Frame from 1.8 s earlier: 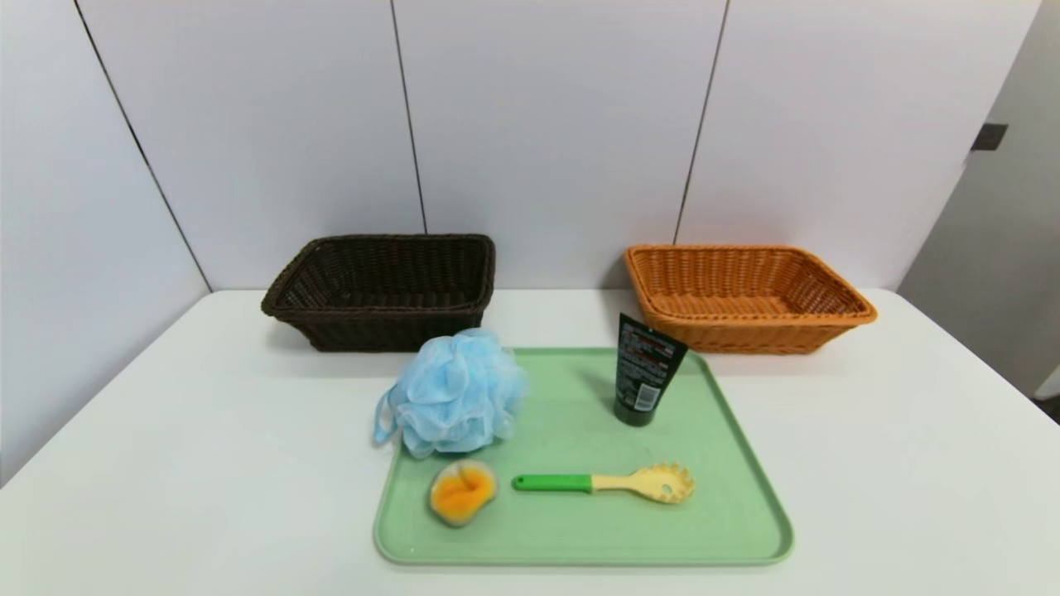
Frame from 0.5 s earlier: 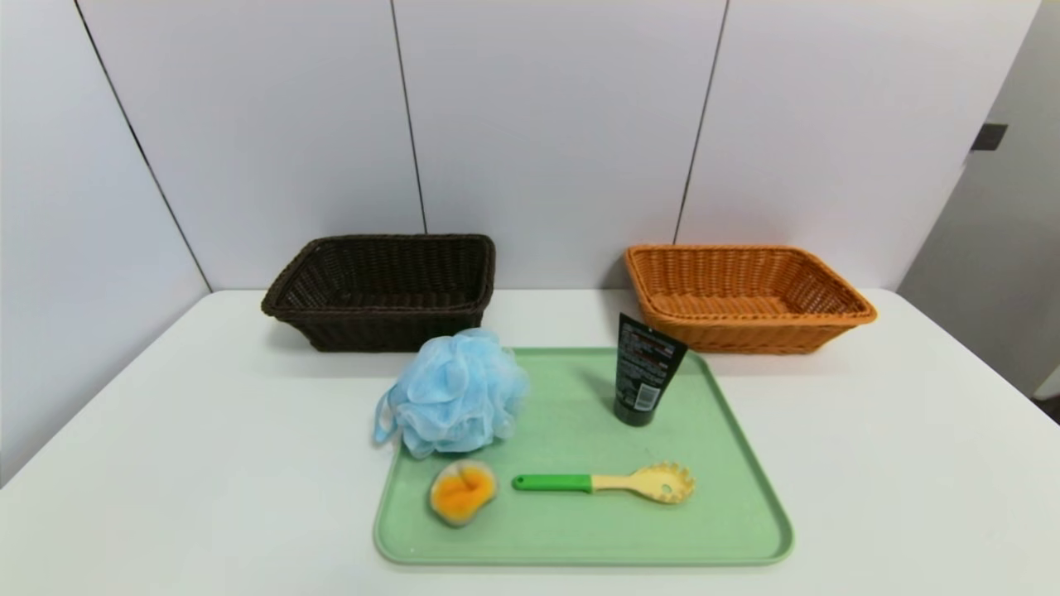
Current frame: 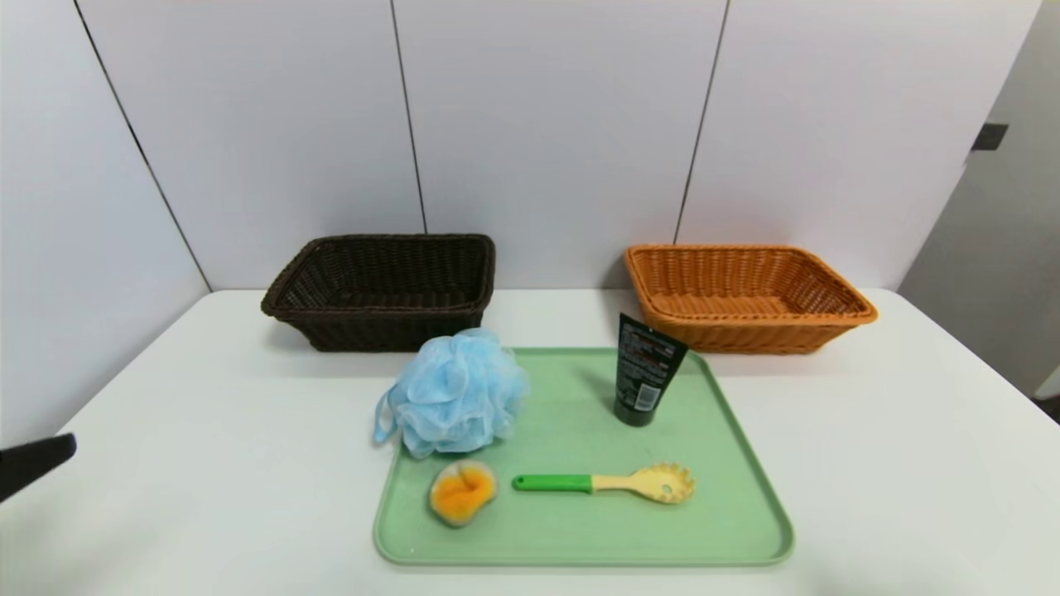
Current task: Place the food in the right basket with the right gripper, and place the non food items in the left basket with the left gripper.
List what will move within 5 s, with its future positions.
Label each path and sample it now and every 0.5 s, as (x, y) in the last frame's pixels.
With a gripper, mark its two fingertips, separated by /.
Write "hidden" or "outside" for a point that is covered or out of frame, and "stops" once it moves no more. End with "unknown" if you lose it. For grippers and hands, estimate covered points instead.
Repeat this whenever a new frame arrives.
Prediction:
left gripper: (75, 445)/(63, 440) (228, 316)/(211, 311) (391, 343)/(348, 328) (461, 359)/(393, 349) (503, 377)/(420, 370) (500, 397)/(418, 392) (490, 409)/(424, 406) (468, 409)/(442, 407) (467, 403)/(449, 401) (473, 391)/(455, 390) (473, 377)/(455, 375)
right gripper: outside (966, 361)/(977, 359) (866, 361)/(881, 359) (848, 371)/(863, 369) (837, 382)/(852, 379) (840, 395)/(855, 392) (841, 403)/(856, 400) (841, 405)/(856, 402) stops

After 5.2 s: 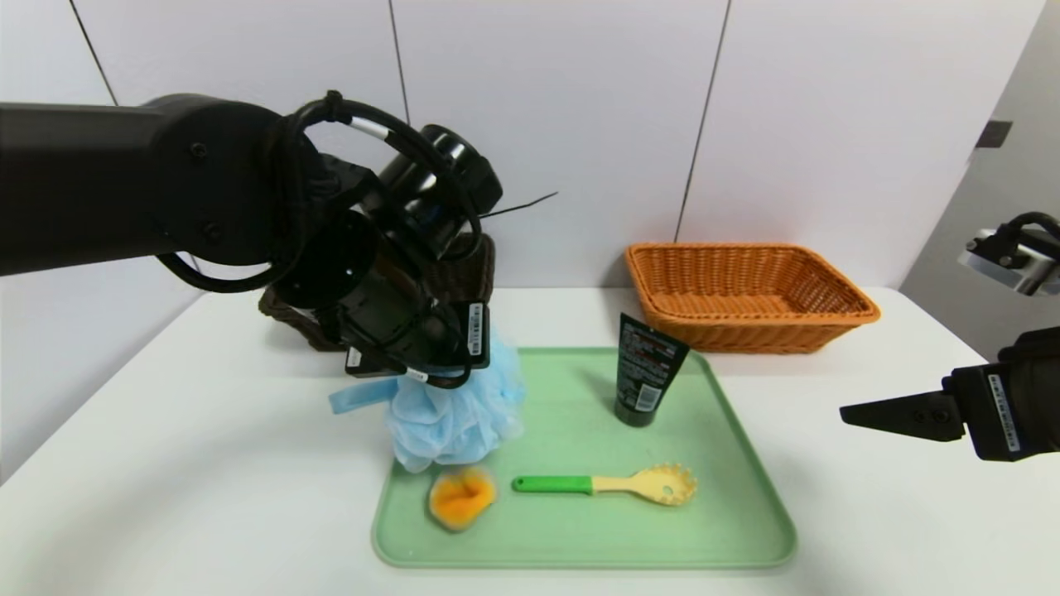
blue bath pouf: (452, 399) (433, 387) (408, 351) (370, 294) (336, 239) (339, 236) (377, 259) (405, 278) stops
left gripper: (472, 371)/(454, 369) (452, 355)/(434, 354) (427, 317)/(409, 316) (390, 258)/(372, 256) (357, 206)/(339, 207) (357, 206)/(336, 208) (367, 215)/(325, 221) (370, 215)/(309, 224) (373, 220)/(305, 228) (403, 266)/(334, 268) (432, 339)/(376, 331)

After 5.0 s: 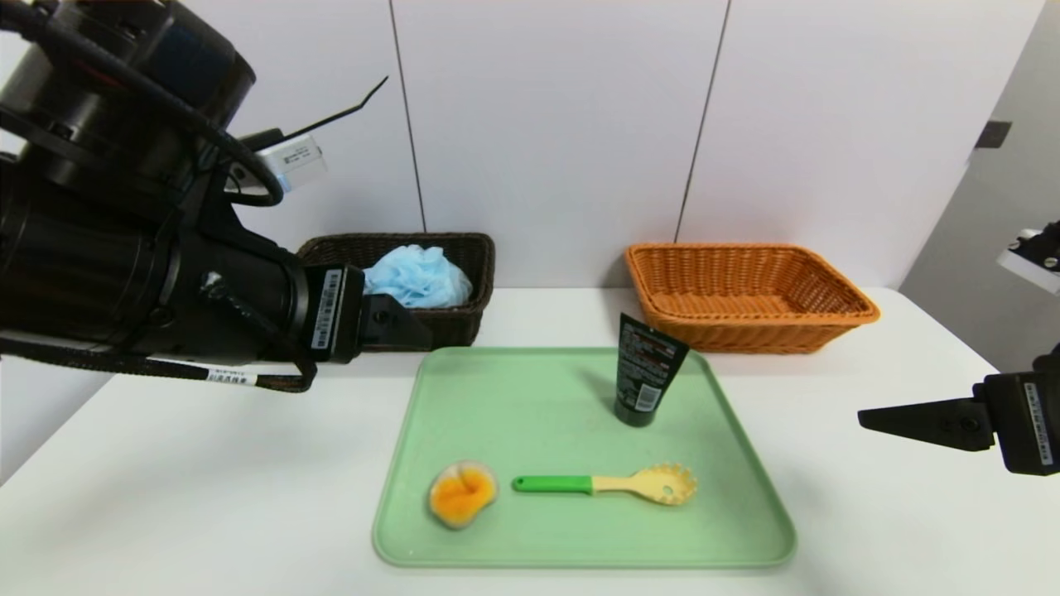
orange and white bread bun: (462, 495) (462, 495) (462, 495) (462, 495) (462, 495) (462, 495) (462, 495) (462, 495) (477, 449) (493, 400) (515, 339)
left gripper: (432, 339)/(376, 331) (441, 379)/(395, 367) (401, 387)/(362, 373) (356, 381)/(319, 368) (327, 376)/(290, 363) (321, 374)/(285, 361) (319, 373)/(284, 360) stops
right gripper: (858, 417)/(873, 414) (851, 406)/(866, 403) (775, 412)/(838, 378) (650, 432)/(719, 370) (527, 454)/(599, 394) (477, 489)/(537, 425) (438, 525)/(484, 457) (432, 538)/(470, 468) (453, 479)/(486, 424) (475, 416)/(502, 377) (503, 342)/(526, 319)

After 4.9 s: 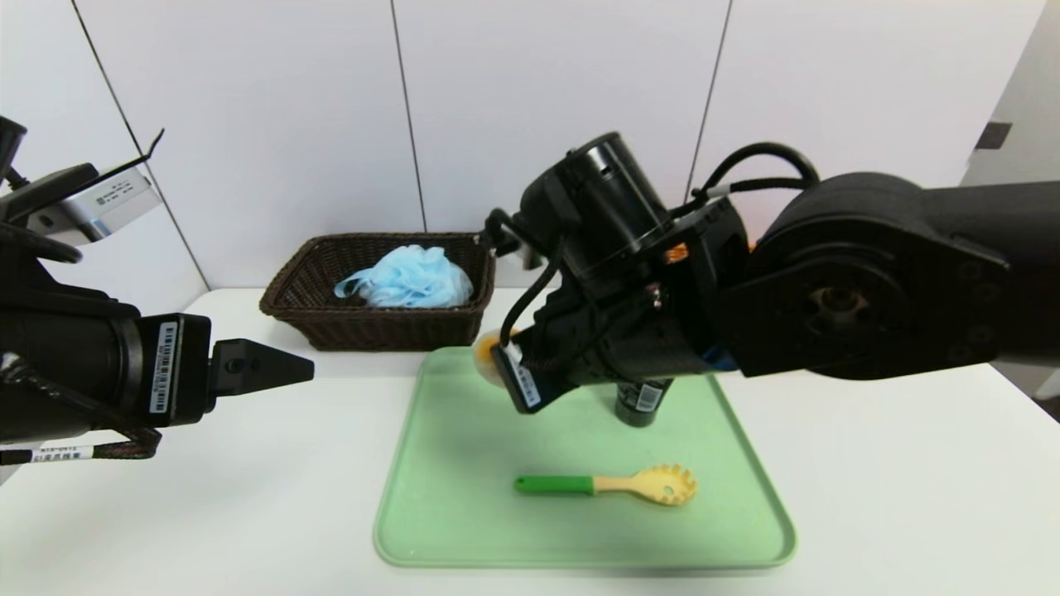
orange and white bread bun: (507, 358) (573, 227) (669, 180) (735, 230) (755, 300) (758, 303) (761, 306) stops
left gripper: (313, 369)/(278, 358) (313, 369)/(278, 357) (316, 368)/(280, 356) (316, 368)/(280, 356) (316, 376)/(282, 363) (320, 367)/(286, 355) (324, 359)/(291, 347) (333, 349)/(300, 337) (413, 311)/(374, 303) (523, 332)/(487, 323) (601, 357)/(564, 344)
right gripper: (494, 361)/(517, 336) (566, 225)/(586, 211) (666, 171)/(682, 167) (727, 218)/(749, 218) (729, 265)/(772, 260) (750, 238)/(810, 237) (772, 211)/(849, 215) (798, 188)/(892, 196) (892, 222)/(999, 232) (931, 234)/(1042, 247) (938, 249)/(1049, 264)

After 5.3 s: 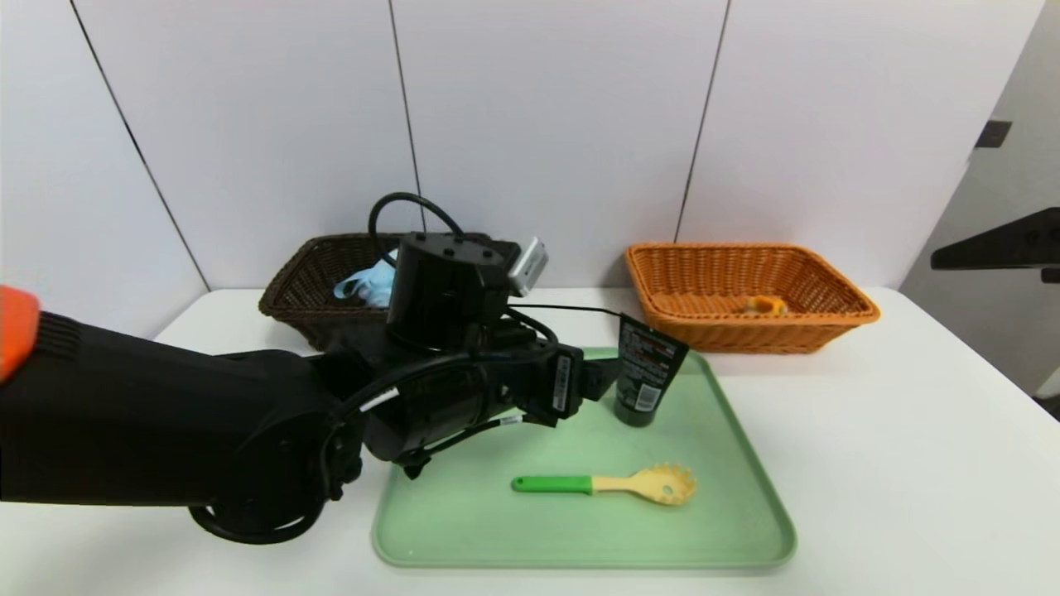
black cosmetic tube: (646, 369) (646, 369) (646, 369) (646, 369) (646, 369) (646, 369) (657, 368) (655, 349) (617, 305) (553, 243) (504, 231)
left gripper: (626, 368)/(585, 351) (658, 382)/(606, 361) (684, 397)/(623, 370) (695, 402)/(630, 371) (704, 398)/(634, 367) (705, 404)/(636, 371) (687, 399)/(641, 377) (673, 376)/(636, 360) (634, 330)/(599, 318) (572, 270)/(540, 261) (525, 256)/(494, 247)
right gripper: (931, 260)/(1042, 275) (905, 297)/(1013, 302) (897, 317)/(1005, 317) (906, 324)/(1013, 324) (916, 328)/(1024, 328) (926, 337)/(1033, 337) (934, 339)/(1041, 339) (939, 340)/(1047, 340) (946, 343)/(1051, 343) (955, 345)/(1057, 345) (958, 349)/(1058, 349)

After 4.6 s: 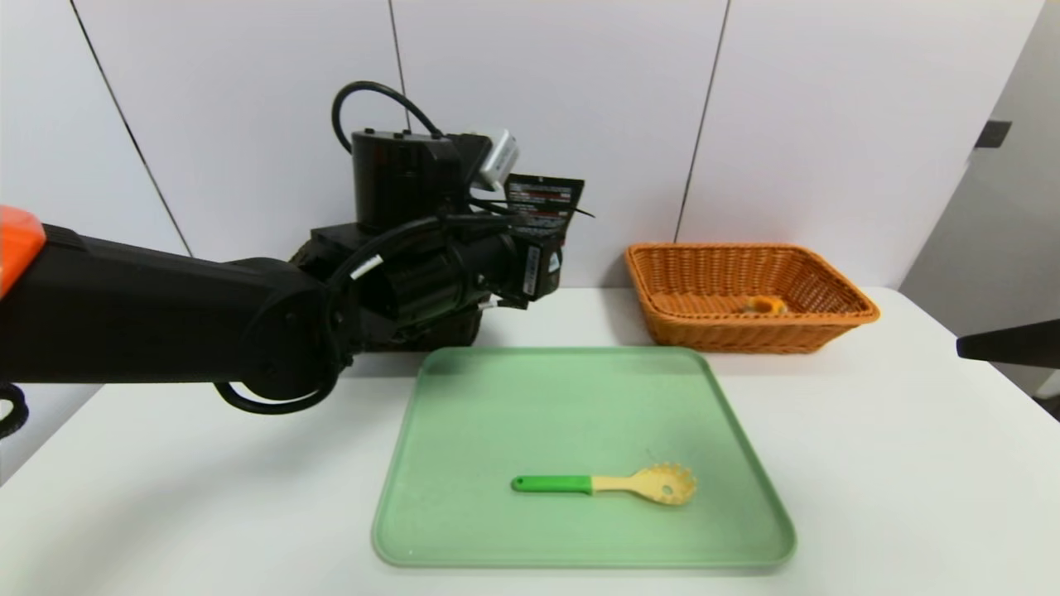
black cosmetic tube: (540, 230) (495, 231) (450, 231) (424, 235) (444, 239) (464, 254) (468, 263) stops
left gripper: (560, 258)/(528, 250) (516, 255)/(485, 247) (473, 252)/(443, 244) (446, 253)/(416, 244) (452, 254)/(410, 241) (452, 242)/(399, 229) (448, 226)/(394, 217) (485, 268)/(434, 255) (570, 379)/(524, 351) (650, 484)/(608, 441) (656, 514)/(616, 455)
right gripper: (957, 346)/(1058, 346) (958, 349)/(1058, 349) (959, 352)/(1058, 352) (960, 354)/(1058, 354) (962, 354)/(1058, 354) (974, 363)/(1058, 363) (991, 371)/(1058, 371) (996, 377)/(1058, 377) (991, 383)/(1058, 383) (985, 390)/(1058, 390) (981, 402)/(1058, 401)

